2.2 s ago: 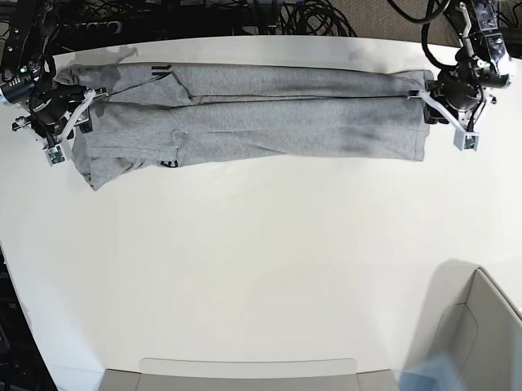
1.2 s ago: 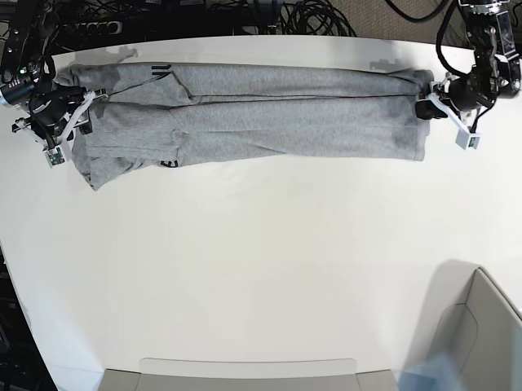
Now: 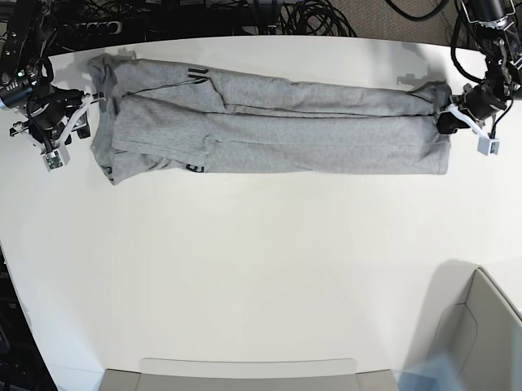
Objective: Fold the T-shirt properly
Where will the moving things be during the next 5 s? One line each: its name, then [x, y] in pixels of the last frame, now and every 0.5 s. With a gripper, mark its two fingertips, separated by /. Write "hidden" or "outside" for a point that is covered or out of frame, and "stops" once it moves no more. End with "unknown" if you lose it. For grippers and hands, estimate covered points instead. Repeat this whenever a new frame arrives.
grey T-shirt: [261, 125] [277, 123] [282, 121] [283, 121] [284, 121] [285, 121] [288, 121] [288, 122] [284, 122] [288, 122] [290, 121]
robot's left gripper: [435, 111]/[434, 111] [459, 127]/[458, 126] [443, 135]/[441, 134] [459, 116]/[458, 116] [470, 125]/[459, 123] [474, 119]/[462, 116] [474, 119]/[463, 117] [458, 112]/[447, 110] [425, 113]/[422, 112] [466, 123]/[463, 123] [470, 133]/[467, 132]

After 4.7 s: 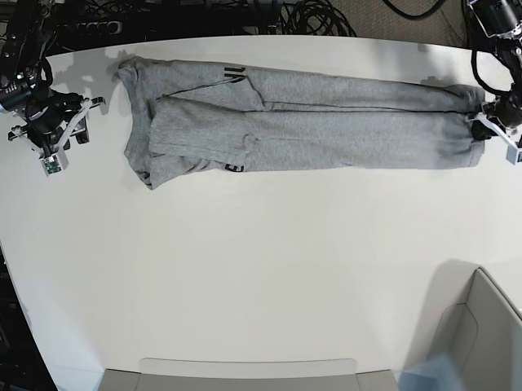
grey T-shirt: [291, 121] [285, 121] [264, 120] [254, 120] [254, 120] [254, 120] [254, 120] [254, 120] [254, 120] [255, 119] [258, 119]
robot's left gripper: [473, 129]/[470, 128] [445, 128]/[441, 127] [366, 127]/[363, 126] [328, 128]/[325, 126] [318, 121]/[315, 119] [312, 125]/[306, 121] [311, 127]/[306, 124] [298, 128]/[298, 128] [262, 146]/[262, 146] [274, 119]/[274, 119] [280, 112]/[280, 112]
robot's right gripper: [82, 140]/[66, 144] [82, 140]/[66, 144] [82, 140]/[66, 144] [82, 139]/[66, 143] [82, 139]/[66, 143] [82, 139]/[67, 143] [82, 139]/[67, 143] [74, 141]/[58, 144] [98, 104]/[86, 107] [124, 116]/[113, 118] [158, 123]/[148, 124]

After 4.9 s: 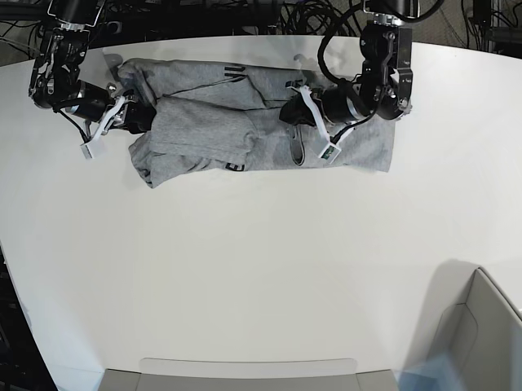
grey T-shirt: [257, 119] [264, 119] [289, 120] [200, 142] [193, 149] [207, 152] [215, 148] [220, 143] [223, 140] stops
robot's left gripper: [280, 112]/[280, 112] [281, 111]/[280, 110] [280, 107]/[280, 107] [307, 107]/[306, 107] [349, 106]/[348, 106] [348, 106]/[347, 105] [351, 105]/[351, 105] [351, 102]/[350, 102] [347, 101]/[347, 101] [259, 135]/[259, 134] [228, 99]/[228, 99]
robot's right gripper: [154, 124]/[145, 125] [184, 124]/[174, 126] [200, 132]/[197, 134] [91, 163]/[88, 164] [129, 188]/[126, 190] [187, 189]/[184, 192] [227, 163]/[225, 166] [272, 135]/[260, 151] [257, 178]/[249, 187] [134, 193]/[134, 193] [123, 181]/[123, 181]

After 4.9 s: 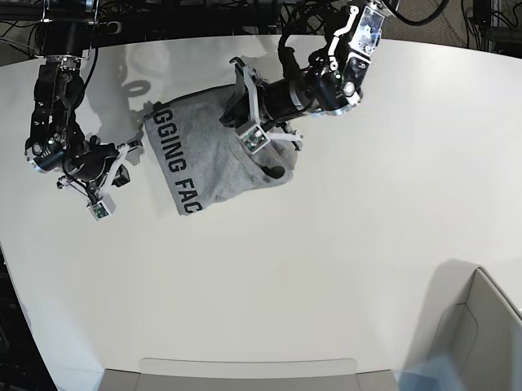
grey T-shirt: [222, 140] [236, 148] [239, 149] [248, 153] [260, 158] [272, 168] [308, 184] [389, 191] stops
robot's left gripper: [222, 104]/[222, 103] [306, 137]/[306, 136] [268, 126]/[268, 126] [274, 124]/[274, 124] [316, 205]/[315, 205] [245, 159]/[244, 159] [320, 176]/[320, 176] [385, 193]/[384, 193] [393, 151]/[393, 151] [417, 28]/[417, 28] outside
robot's right gripper: [122, 180]/[122, 180] [135, 179]/[135, 180] [174, 205]/[174, 206] [199, 166]/[199, 166] [171, 183]/[171, 183] [102, 158]/[102, 158] [103, 159]/[102, 159] [104, 162]/[104, 162] [96, 102]/[95, 102] [96, 10]/[96, 10] outside

